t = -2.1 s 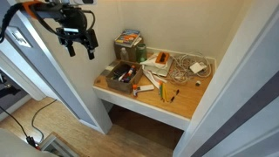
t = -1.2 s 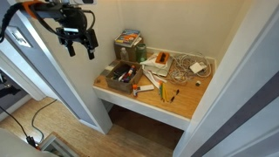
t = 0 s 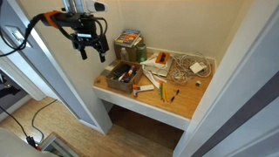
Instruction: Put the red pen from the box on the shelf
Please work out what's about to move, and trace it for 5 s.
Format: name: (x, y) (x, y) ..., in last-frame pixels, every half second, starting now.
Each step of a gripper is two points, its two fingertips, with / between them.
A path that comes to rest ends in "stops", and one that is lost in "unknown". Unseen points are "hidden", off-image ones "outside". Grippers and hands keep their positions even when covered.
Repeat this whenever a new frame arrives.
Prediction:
gripper: (104, 61)/(87, 59) (122, 75)/(106, 72) (126, 89)/(111, 84) (125, 91)/(110, 86) (125, 91)/(110, 86) (129, 84)/(116, 79) (129, 75)/(117, 69) (128, 73)/(118, 67) (130, 75)/(121, 69) (131, 76)/(122, 71) (130, 76)/(126, 74)

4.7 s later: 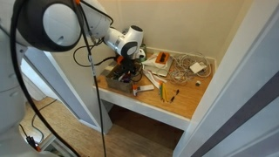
red pen: (126, 76) (126, 76) (126, 76) (126, 76) (127, 76) (137, 76) (147, 77) (154, 79) (160, 82) (165, 85) (169, 87)
gripper: (130, 76)/(124, 72) (130, 76)/(126, 74) (131, 76)/(126, 74) (130, 77)/(126, 75) (131, 73)/(128, 72) (139, 64)/(136, 62) (152, 71)/(149, 69) (163, 83)/(161, 81) (167, 81)/(165, 80) (169, 83)/(167, 81) (174, 85)/(171, 84)

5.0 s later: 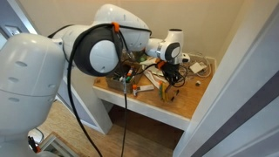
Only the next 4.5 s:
gripper: (174, 85)/(171, 84) (176, 88)/(173, 86) (176, 89)/(173, 88) (175, 89)/(170, 86) (179, 83)/(168, 78) (175, 71)/(164, 66) (169, 57)/(157, 53) (160, 51)/(148, 48) (154, 55)/(141, 52) (151, 59)/(138, 56)

